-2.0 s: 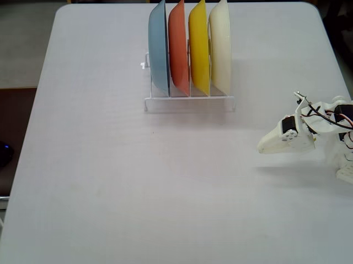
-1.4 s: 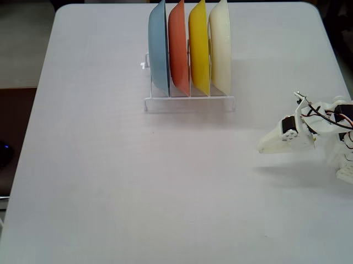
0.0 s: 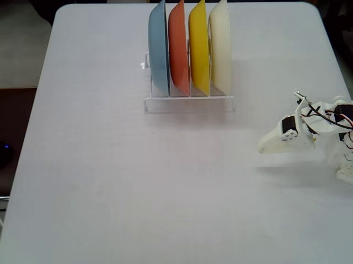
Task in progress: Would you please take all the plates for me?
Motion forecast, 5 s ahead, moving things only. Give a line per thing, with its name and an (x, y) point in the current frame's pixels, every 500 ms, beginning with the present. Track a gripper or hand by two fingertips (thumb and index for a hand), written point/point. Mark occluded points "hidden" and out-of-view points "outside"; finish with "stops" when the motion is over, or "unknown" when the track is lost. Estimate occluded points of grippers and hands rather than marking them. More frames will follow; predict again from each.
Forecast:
cream plate: (221, 47) (221, 47) (221, 47) (221, 47) (221, 47) (221, 47) (225, 46) (238, 22) (255, 12) (244, 44) (202, 82)
gripper: (257, 145)/(257, 145) (257, 145)/(257, 145) (256, 143)/(256, 143) (257, 86)/(257, 86) (252, 41)/(242, 35) (241, 35)/(222, 28) (230, 29)/(222, 25) outside outside outside (244, 22)/(244, 22)

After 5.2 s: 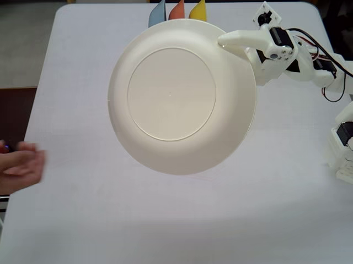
cream plate: (182, 97) (179, 95) (174, 91) hidden hidden hidden hidden hidden hidden hidden hidden
yellow plate: (200, 47) (200, 47) (200, 47) (200, 47) (200, 47) (200, 47) (200, 47) (200, 47) (204, 33) (224, 12) (210, 30)
human hand: (35, 155)/(45, 151) (121, 165)/(140, 158) (127, 149)/(138, 151) outside outside outside outside outside outside outside outside
gripper: (232, 31)/(233, 31) (231, 33)/(231, 33) (214, 39)/(230, 17) (212, 15)/(215, 5) (206, 21)/(196, 4) (211, 23)/(199, 3) (212, 31)/(197, 12) (201, 24)/(196, 17) (207, 1)/(207, 0) outside outside

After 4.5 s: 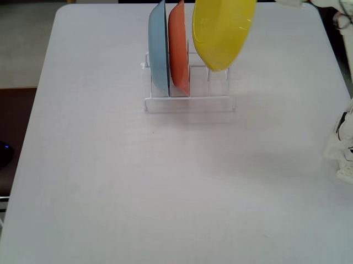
yellow plate: (224, 12) (210, 30) (196, 49) (188, 60) hidden hidden hidden hidden hidden hidden hidden
orange-red plate: (179, 48) hidden hidden hidden hidden (179, 48) (179, 48) (179, 48) (181, 47) (190, 31) (211, 6)
gripper: outside outside outside (226, 13)/(232, 4) (218, 19)/outside (219, 21)/(216, 13) (201, 24)/(190, 11) (189, 20)/(179, 7) (181, 19)/(179, 15) (195, 2)/(195, 1) outside

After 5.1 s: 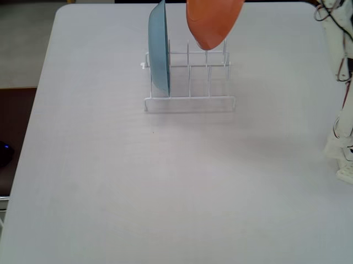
orange-red plate: (216, 0) (197, 44) (171, 71) (159, 83) (152, 82) hidden hidden hidden hidden hidden hidden
blue plate: (159, 48) hidden (159, 48) (159, 48) (159, 48) (159, 48) (159, 48) (159, 48) (159, 48) (160, 47) (168, 21)
human hand: outside outside (56, 26)/(95, 58) (93, 43)/(111, 49) (103, 43)/(114, 46) outside outside outside outside outside outside
gripper: outside outside (210, 13)/(211, 13) (207, 23)/(207, 22) (202, 26)/(204, 22) (196, 17)/outside (189, 19)/(184, 7) (178, 20)/(168, 4) (169, 23)/(161, 8) (162, 22)/(160, 17) (172, 0)/outside

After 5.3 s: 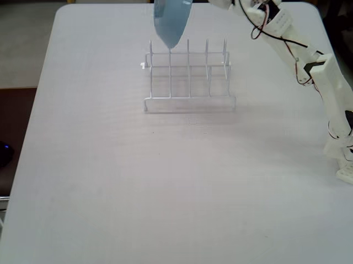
blue plate: (173, 1) (181, 0) (157, 20) (153, 56) (145, 69) (129, 73) (19, 32) hidden hidden hidden hidden
human hand: outside outside outside (23, 127)/(32, 156) (82, 127)/(101, 125) (79, 127)/(90, 126) outside outside outside outside outside
gripper: outside outside outside outside (213, 6)/(214, 6) (200, 24)/outside (206, 71)/(204, 50) (224, 95)/(223, 91) (235, 112)/(235, 112) (247, 122)/(247, 121) (251, 132)/(251, 132)

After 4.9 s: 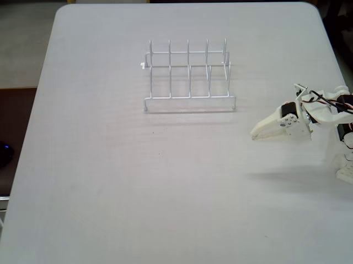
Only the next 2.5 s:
gripper: (251, 130)/(251, 130) (252, 136)/(252, 136) (253, 140)/(253, 140) (257, 145)/(257, 145) stops

